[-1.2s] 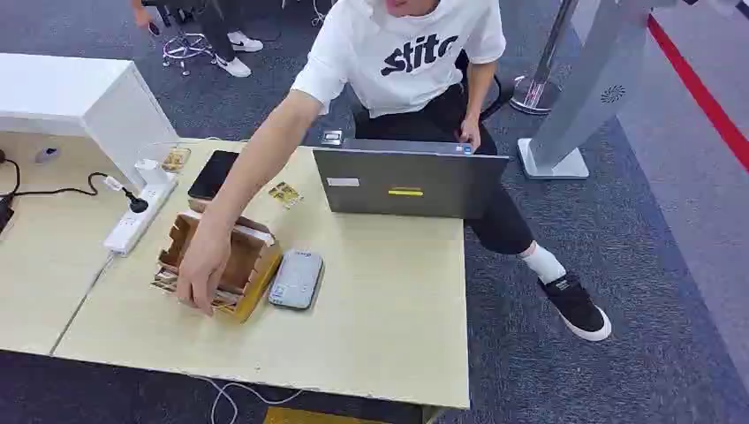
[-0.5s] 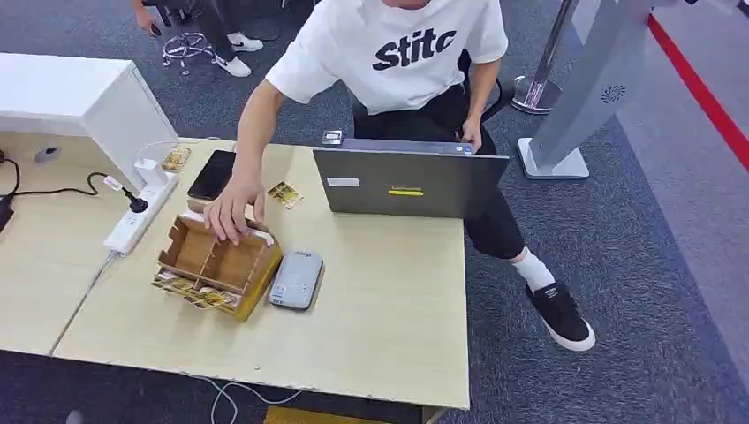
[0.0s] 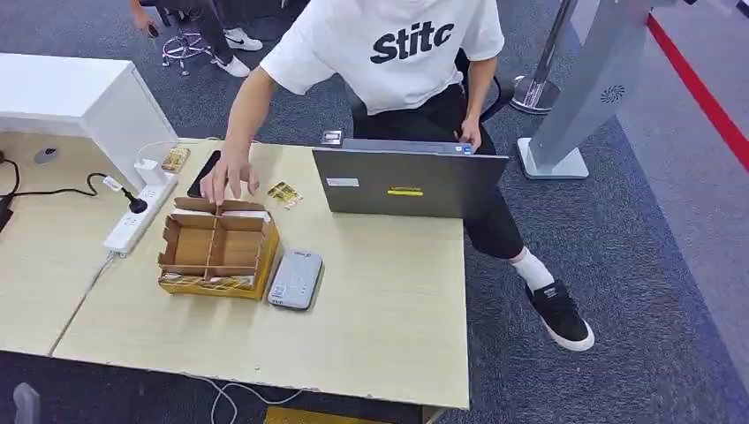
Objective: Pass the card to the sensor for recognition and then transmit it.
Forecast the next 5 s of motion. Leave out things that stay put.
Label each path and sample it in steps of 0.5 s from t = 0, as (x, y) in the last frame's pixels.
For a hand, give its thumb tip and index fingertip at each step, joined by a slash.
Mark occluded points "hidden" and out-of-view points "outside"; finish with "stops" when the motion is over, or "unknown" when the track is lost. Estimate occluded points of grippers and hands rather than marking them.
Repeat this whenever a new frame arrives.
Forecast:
gold patterned card: (284, 194) (282, 155) (280, 124) hidden hidden hidden hidden hidden hidden hidden hidden
gold patterned card: (183, 281) (183, 281) (185, 278) (195, 262) (206, 247) (214, 234) hidden hidden hidden hidden hidden
robot hand: outside outside (151, 264)/(67, 217) (175, 256)/(121, 221) (199, 247)/(175, 224) (230, 245)/(233, 232) (285, 266)/(292, 253) (300, 279)/(306, 265) (280, 256)/(284, 241) (249, 225)/(252, 206) (249, 263)/(255, 230)
human hand on the left: (253, 192)/(219, 206) (270, 149)/(253, 168) (281, 121)/(277, 142) (265, 150)/(255, 168) (248, 179)/(233, 195) (255, 181)/(238, 193) (337, 94)/(332, 101) (343, 89)/(341, 98) (317, 136)/(313, 147) (284, 187)/(270, 199) (306, 132)/(292, 144)
human hand on the right: (462, 139)/(472, 151) (464, 139)/(472, 152) (464, 139)/(473, 152) (464, 139)/(472, 152) (463, 139)/(472, 151) (460, 137)/(470, 149) (453, 126)/(460, 137) (453, 117)/(459, 128) (471, 119)/(477, 130) (486, 115)/(495, 123) (435, 88)/(440, 96)

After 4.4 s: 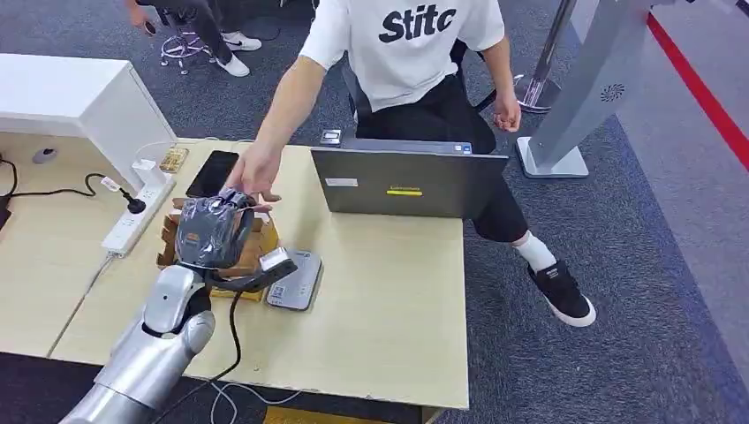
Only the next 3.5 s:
gold patterned card: hidden hidden hidden (348, 35) (348, 42) (349, 49) (357, 54) (382, 119)
robot hand: (249, 218)/(252, 201) (249, 255)/(254, 225) (249, 293)/(257, 249) (249, 330)/(260, 273) (234, 318)/(241, 260) (219, 305)/(223, 250) (218, 293)/(218, 276) (215, 253)/(208, 241)
human hand on the left: (280, 198)/(266, 210) (302, 143)/(288, 155) (323, 89)/(310, 100) (345, 34)/(332, 45) (347, 41)/(334, 55) (349, 48)/(337, 65) (353, 55)/(349, 68) (348, 100)/(339, 116)
human hand on the right: (496, 121)/(506, 129) (445, 93)/(451, 102) (394, 66)/(396, 74) (343, 39)/(342, 47) (345, 42)/(343, 51) (348, 46)/(345, 55) (357, 52)/(355, 62) (378, 109)/(377, 123)

